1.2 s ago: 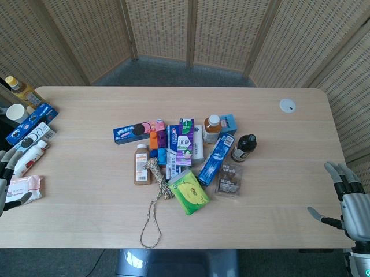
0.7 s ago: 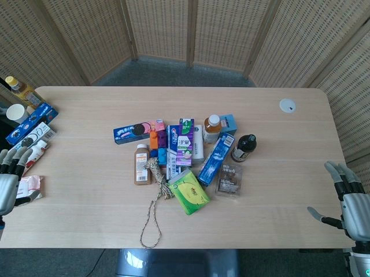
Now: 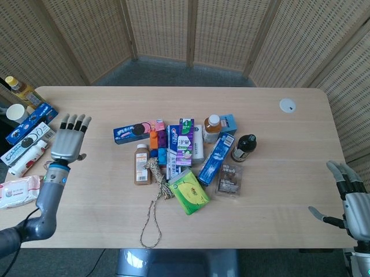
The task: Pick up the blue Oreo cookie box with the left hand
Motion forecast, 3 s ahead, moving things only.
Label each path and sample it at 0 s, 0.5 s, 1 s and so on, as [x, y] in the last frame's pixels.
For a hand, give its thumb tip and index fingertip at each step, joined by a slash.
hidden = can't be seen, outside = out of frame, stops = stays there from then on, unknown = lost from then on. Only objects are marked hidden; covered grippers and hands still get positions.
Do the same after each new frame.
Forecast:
blue and pink Oreo box: [139, 131] [139, 131] [139, 131] [138, 132] [135, 136] [136, 123] [137, 102]
left robot hand: [86, 155]/[90, 118] [111, 152]/[116, 117] [122, 151]/[127, 118] [121, 150]/[126, 122] [120, 149]/[121, 133] [118, 136]/[121, 117] [114, 118]/[114, 94]

